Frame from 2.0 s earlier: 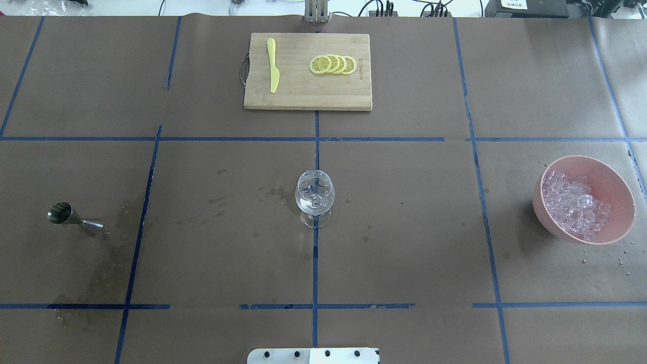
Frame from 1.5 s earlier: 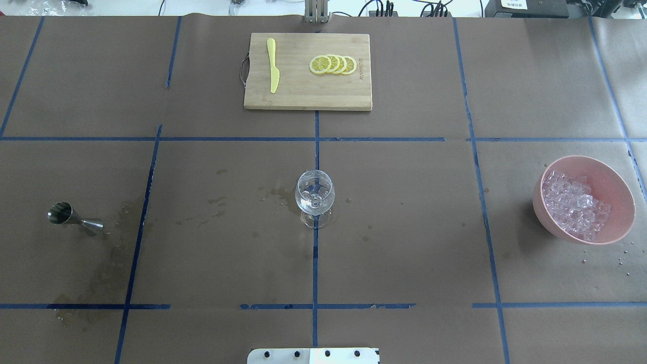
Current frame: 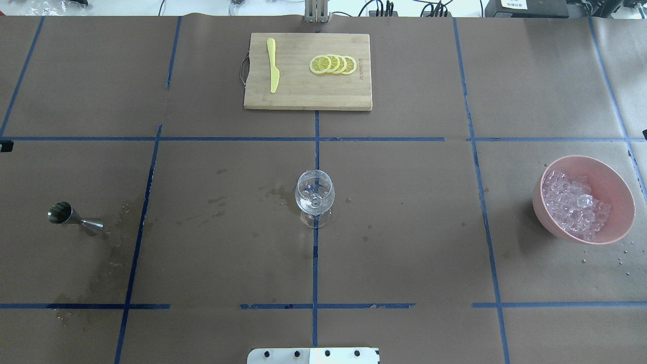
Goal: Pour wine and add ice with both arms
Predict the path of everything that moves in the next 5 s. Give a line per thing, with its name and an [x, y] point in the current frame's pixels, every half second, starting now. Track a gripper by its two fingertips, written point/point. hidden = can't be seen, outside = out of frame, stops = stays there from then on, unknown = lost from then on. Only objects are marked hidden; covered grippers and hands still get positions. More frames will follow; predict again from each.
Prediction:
robot's left gripper: outside/[11, 145] [5, 160]/[35, 178] [27, 184]/[55, 203] [38, 208]/[65, 226] [38, 214]/[68, 228] [44, 216]/[77, 227] [44, 214]/[79, 223] [46, 212]/[85, 219] [51, 211]/[90, 217] [61, 213]/[98, 217] [72, 212]/[97, 215]

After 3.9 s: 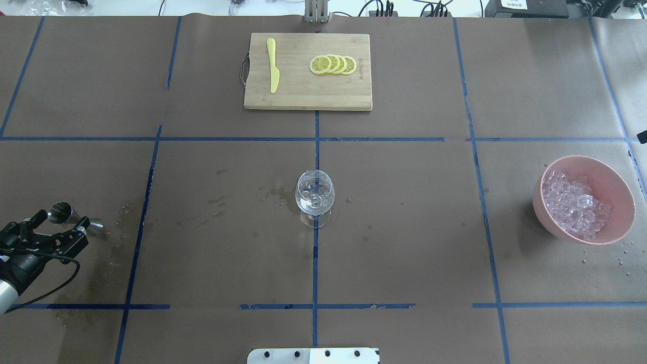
steel jigger: [76, 218] [76, 218] [76, 218] [75, 218] [72, 214] [93, 205] [138, 194] [192, 188] [243, 182] [263, 183] [271, 179]
robot's left gripper: [50, 211]/[90, 217] [60, 213]/[97, 217] [72, 212]/[96, 214] [81, 213]/[92, 214] [77, 209]/[85, 210] [95, 201]/[104, 203] [144, 187]/[153, 190] [204, 178]/[212, 182] [245, 174]/[253, 180] [261, 178]/[268, 184] [267, 176]/[274, 183]

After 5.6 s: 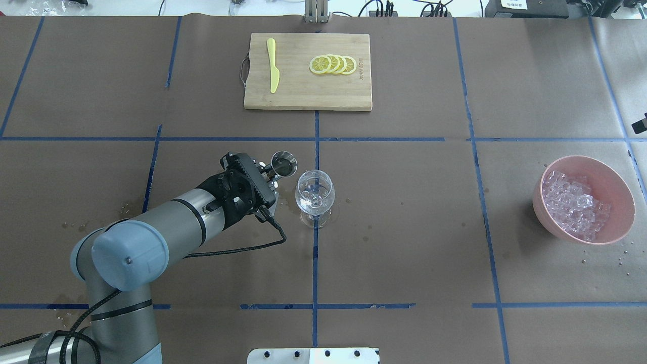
steel jigger: [277, 170] [276, 166] [278, 164] [285, 162] [288, 161] [286, 157] [284, 152] [280, 147] [279, 146] [280, 146] [277, 141]
robot's left gripper: [272, 164]/[278, 173] [273, 160]/[277, 169] [275, 159]/[279, 168] [279, 156]/[282, 166] [281, 155]/[282, 165] [279, 155]/[279, 165] [280, 146]/[278, 156] [276, 139]/[273, 149] [276, 139]/[273, 148] [277, 140]/[274, 150] [269, 135]/[269, 145]

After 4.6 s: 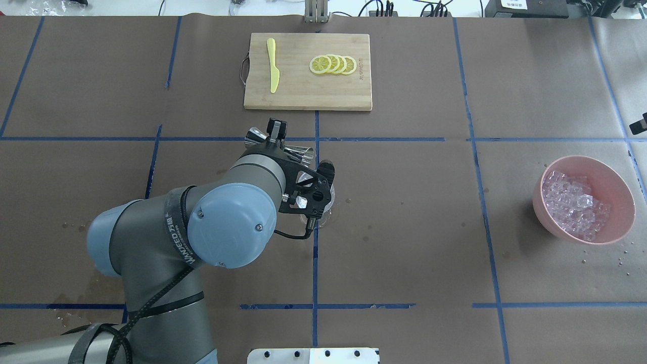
steel jigger: [280, 147] [275, 139] [246, 143] [214, 149] [96, 168] [67, 184] [82, 207] [88, 215] [91, 220] stops
robot's left gripper: [276, 139]/[274, 149] [266, 132]/[268, 143] [250, 133]/[255, 142] [197, 150]/[204, 157] [100, 163]/[109, 167] [71, 179]/[80, 182] [95, 209]/[103, 211] [97, 212]/[105, 215] [98, 214]/[106, 216] [94, 213]/[110, 218] [82, 220]/[106, 229]
robot's right gripper: [631, 131]/outside [621, 129]/outside [594, 132]/[629, 131] [587, 133]/[622, 133] stops

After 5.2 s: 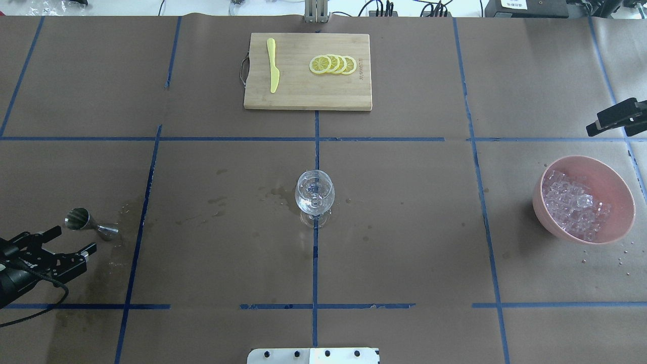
clear ice cube: [584, 201] [584, 201] [584, 201] [584, 201] [584, 201] [584, 201] [584, 201] [573, 181] [549, 138] [474, 113] [364, 144]
robot's left gripper: [67, 227]/[98, 242] [25, 249]/[57, 268] outside/[10, 241] outside outside outside outside outside stops
robot's right gripper: [588, 133]/[623, 133] [587, 133]/[623, 134] [590, 146]/[627, 147] [582, 182]/[620, 185] [571, 196]/[608, 202] [567, 195]/[600, 200] [572, 197]/[591, 200] [579, 191]/[588, 193] [577, 137]/[585, 140] [470, 105]/[478, 112] [350, 138]/[359, 147]

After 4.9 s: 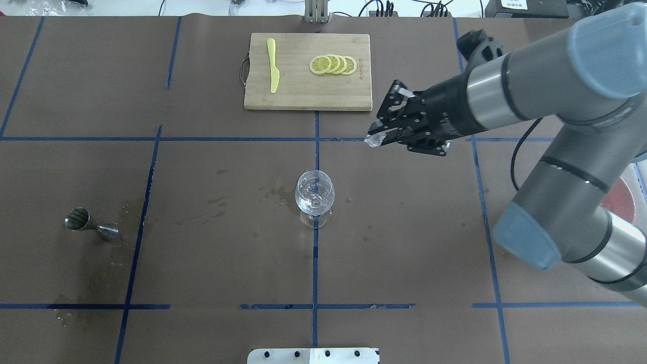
clear ice cube: [374, 140] [323, 163] [317, 177] [316, 190] stops
robot's right gripper: [372, 130]/[380, 138] [315, 155]/[324, 163] [311, 169]/[320, 176] [308, 171]/[321, 182] [338, 142]/[366, 166] [455, 106]/[492, 129] [558, 88]/[594, 102] [632, 96]/outside outside outside outside

